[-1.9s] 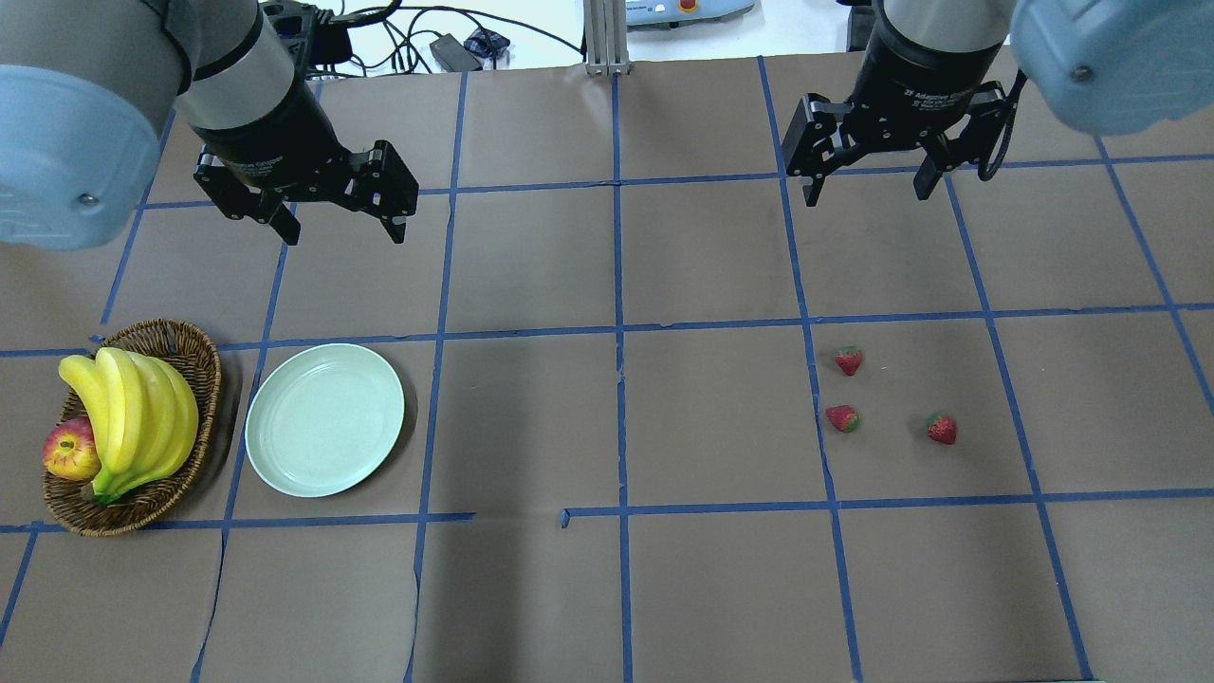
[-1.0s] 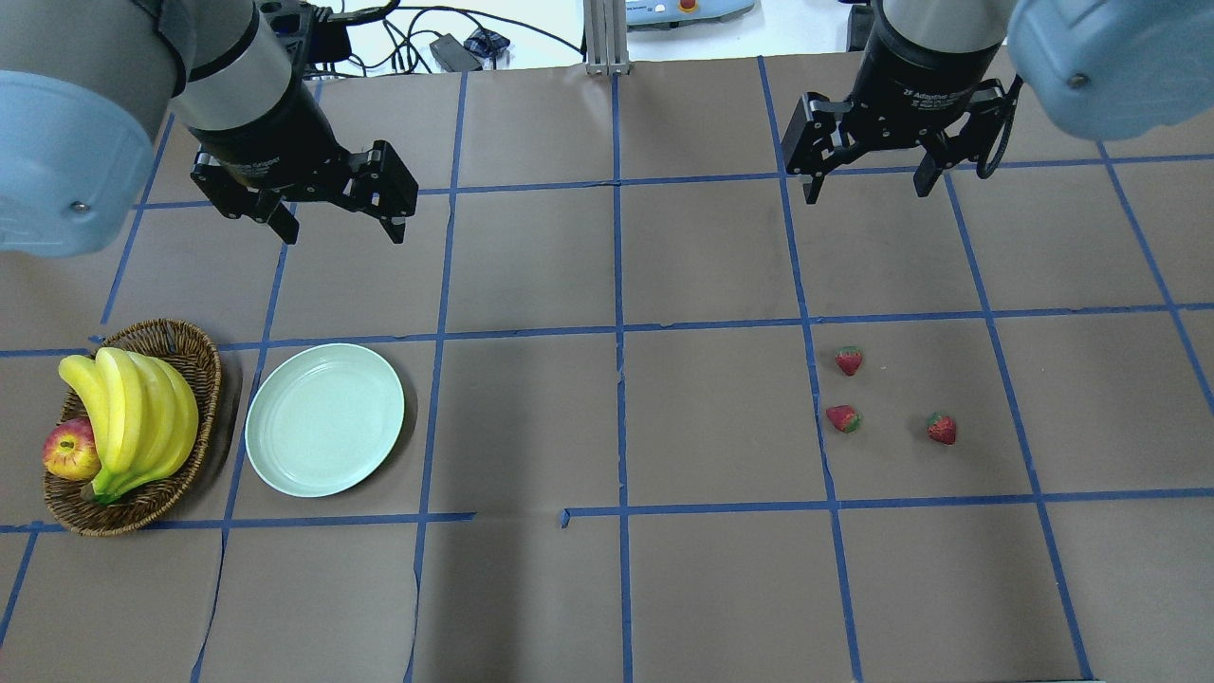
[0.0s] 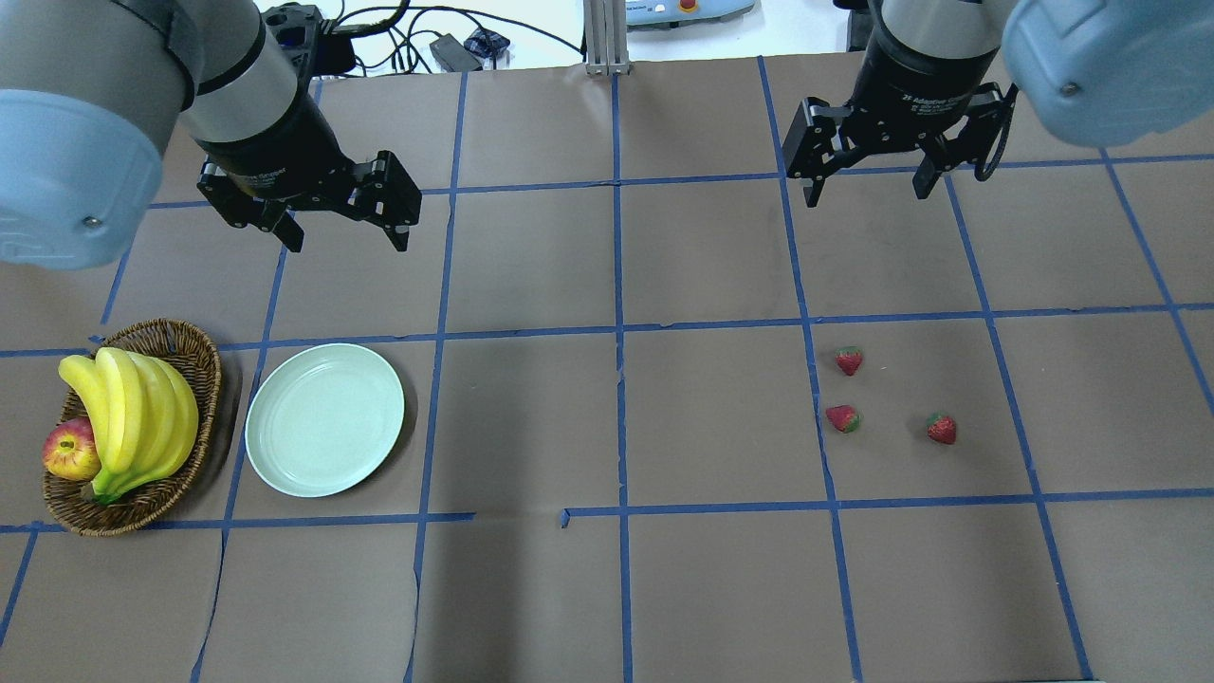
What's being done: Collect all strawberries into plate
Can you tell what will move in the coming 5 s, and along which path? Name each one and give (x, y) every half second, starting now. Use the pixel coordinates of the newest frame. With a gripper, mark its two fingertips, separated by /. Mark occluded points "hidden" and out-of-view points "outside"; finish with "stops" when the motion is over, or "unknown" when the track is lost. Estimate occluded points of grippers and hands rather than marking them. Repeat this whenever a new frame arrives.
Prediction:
red strawberry: (848, 359) (848, 359) (848, 359) (848, 359) (848, 359) (848, 359) (848, 360) (848, 345) (786, 312) (636, 325) (562, 336)
robot's left gripper: (305, 246)/(401, 243) (310, 260)/(404, 257) stops
robot's right gripper: (813, 199)/(914, 192) (813, 224)/(908, 217) (831, 261)/(912, 258) (818, 320)/(891, 318) (811, 341)/(879, 339) (814, 355)/(880, 350) (820, 368)/(875, 363) (835, 354)/(858, 352) (754, 309)/(778, 308) (620, 329)/(644, 330) (544, 356)/(567, 357)

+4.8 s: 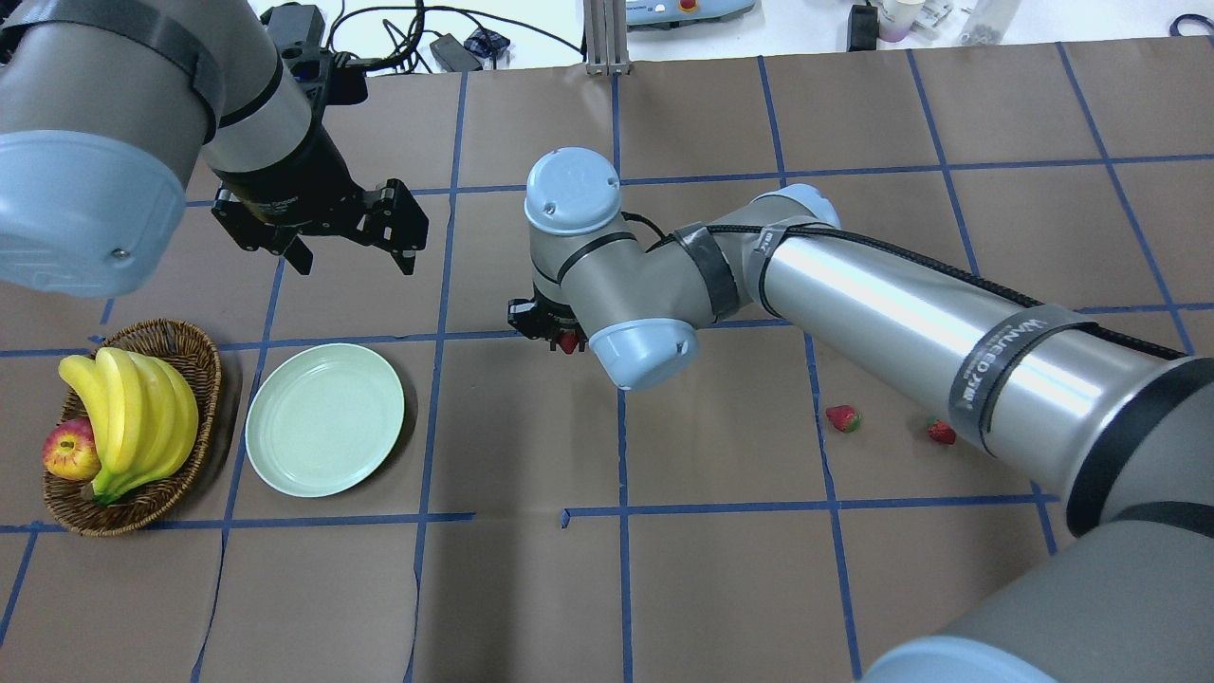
red strawberry: (567, 340) (554, 330) (543, 321) stops
red strawberry: (842, 417) (842, 417) (842, 417) (842, 417) (840, 418) (838, 419) (829, 408) (762, 375) (660, 376) (592, 407) (546, 427)
robot's right gripper: (557, 343)/(581, 343) (536, 370)/(574, 371) (572, 361)/(641, 362) (706, 354)/(778, 350) (796, 396)/(867, 388) (808, 421)/(867, 413) (824, 417)/(849, 413) (739, 369)/(764, 367) (598, 383)/(623, 382) (561, 416)/(589, 415) (575, 407)/(646, 404)

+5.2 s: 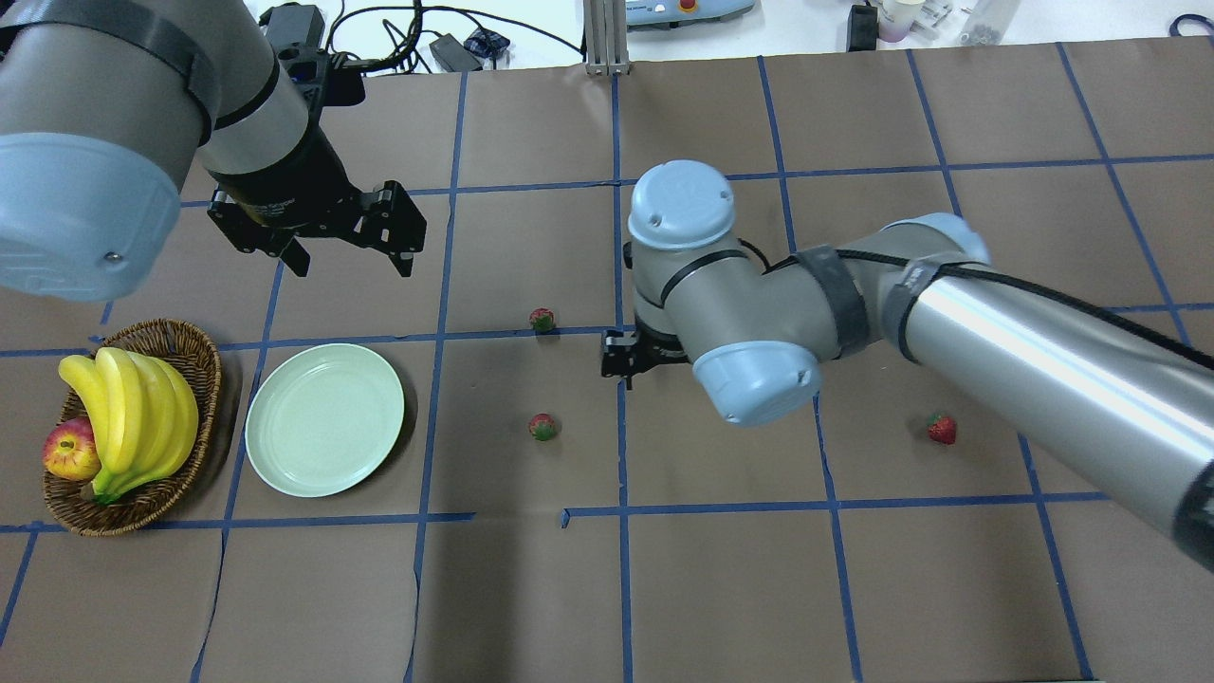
red strawberry: (941, 429) (941, 429) (941, 429) (941, 429) (941, 429) (944, 430) (943, 423) (882, 398) (738, 369) (617, 377) (601, 381)
robot's right gripper: (630, 383)/(703, 380) (761, 354)/(839, 346) (864, 364)/(939, 353) (901, 411)/(971, 398) (908, 437)/(971, 421) (918, 441)/(970, 427) (930, 433)/(953, 427) (875, 394)/(899, 391) (713, 364)/(738, 365) (599, 379)/(622, 381) (578, 385)/(610, 388)

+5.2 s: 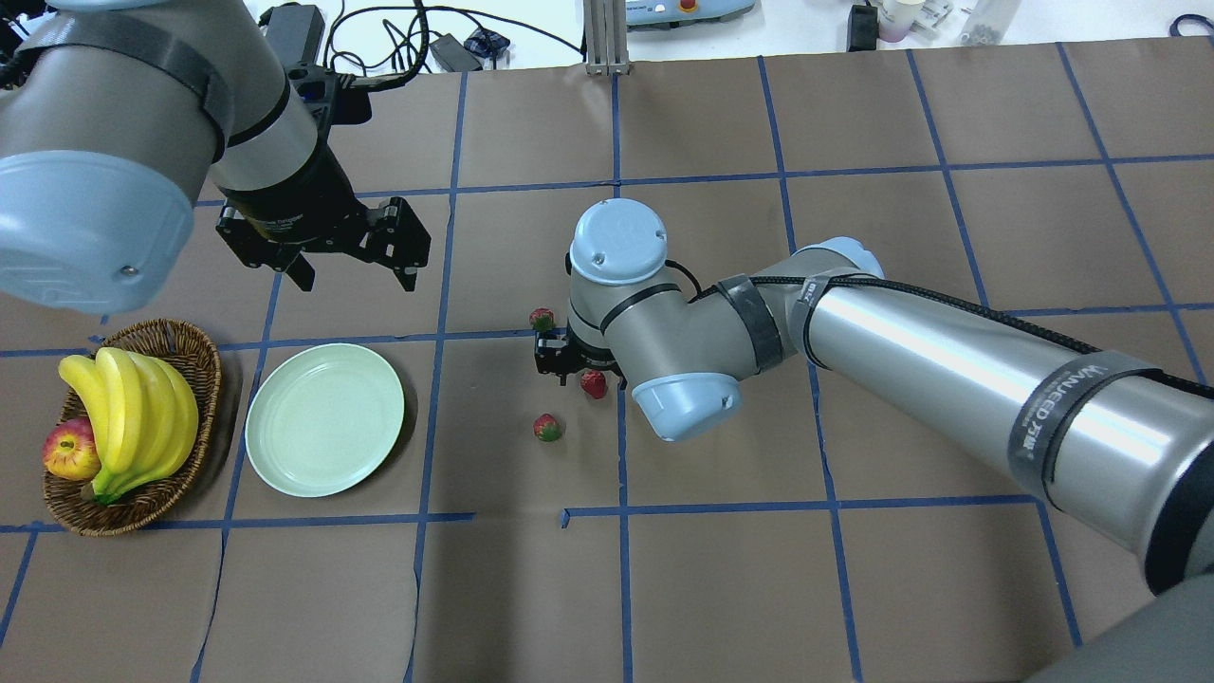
robot's left gripper: (316, 284)/(409, 283) (317, 284)/(410, 283) (320, 286)/(412, 284) (325, 284)/(417, 282) (391, 283)/(474, 277) (445, 300)/(516, 290) (496, 295)/(557, 285) (521, 314)/(572, 310) (517, 327)/(558, 325) (521, 327)/(555, 326) (530, 324)/(552, 324)
robot's right gripper: (568, 375)/(623, 380) (643, 327)/(719, 328) (765, 235)/(856, 235) (800, 188)/(901, 191) (816, 158)/(917, 159) (812, 162)/(913, 163) (809, 168)/(909, 169) stops

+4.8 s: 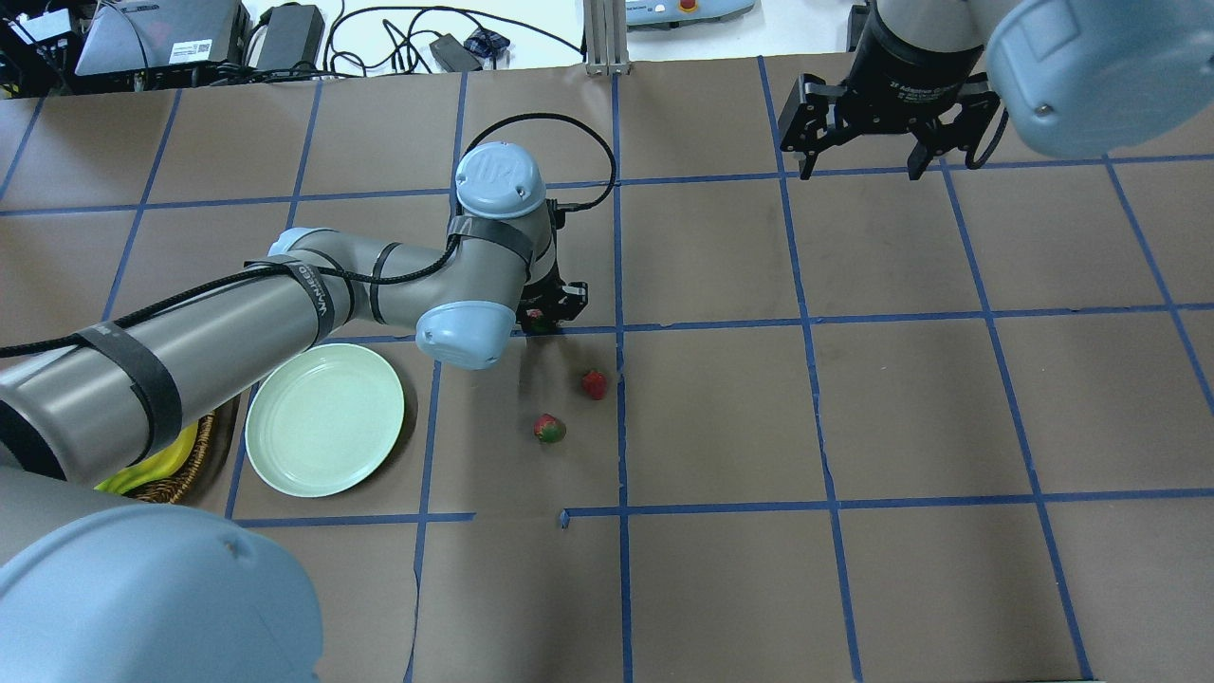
red strawberry: (539, 321) (514, 308) hidden hidden hidden (309, 474) stops
red strawberry: (548, 427) (548, 427) (548, 427) (548, 427) (548, 427) (548, 427) (548, 427) (548, 427) (548, 427) (545, 427) (498, 397)
robot's left gripper: (526, 326)/(554, 324) (521, 314)/(544, 314) (438, 331)/(462, 333) (335, 394)/(358, 398) (312, 426)/(337, 429) (355, 361)/(425, 367) (472, 381)/(543, 375) (510, 417)/(575, 410) (519, 426)/(572, 420) (535, 427)/(558, 425) (498, 397)/(523, 396)

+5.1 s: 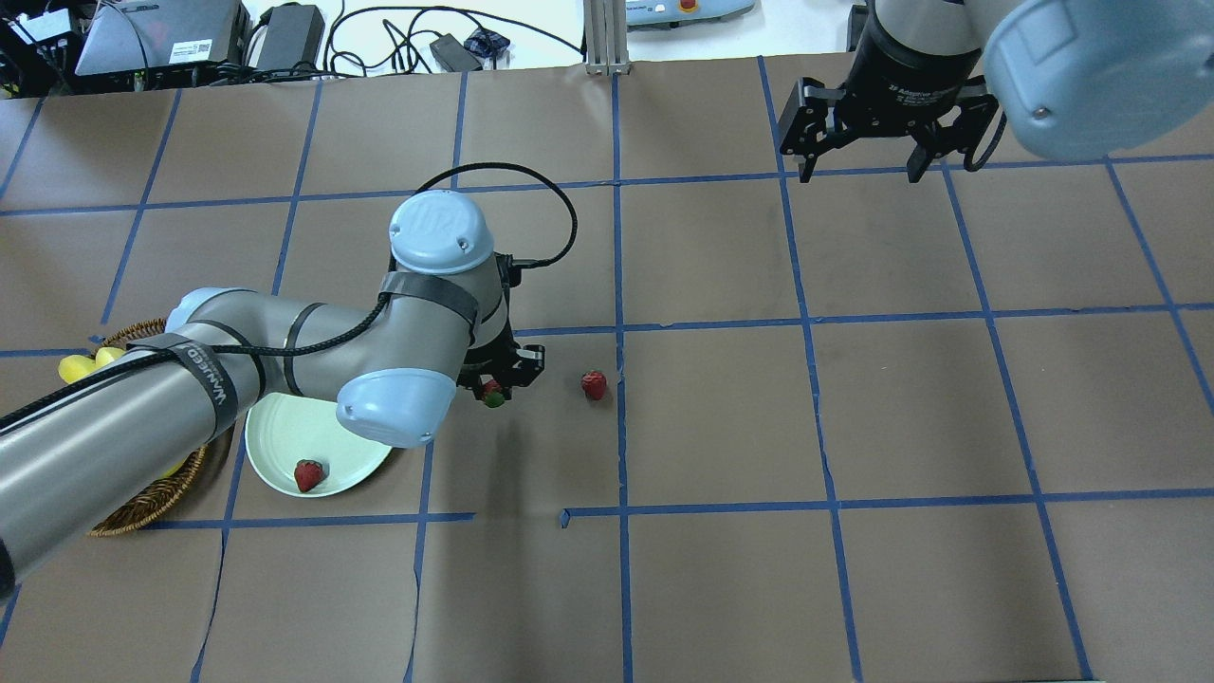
red strawberry: (489, 391) (413, 395) (350, 403) (363, 393) (371, 392) (374, 395) (374, 395) (374, 395) (374, 395) (374, 395) hidden
red strawberry: (594, 383) (594, 383) (594, 383) (594, 383) (594, 383) (594, 383) (594, 383) (594, 383) (585, 375) (558, 363) (489, 359)
robot's left gripper: (484, 393)/(508, 392) (389, 398)/(413, 400) (346, 406)/(371, 410) (355, 382)/(417, 388) (467, 335)/(538, 327) (545, 334)/(611, 317) (559, 378)/(621, 362) (563, 388)/(618, 375) (581, 383)/(604, 378) (548, 362)/(572, 359) (430, 373)/(455, 374)

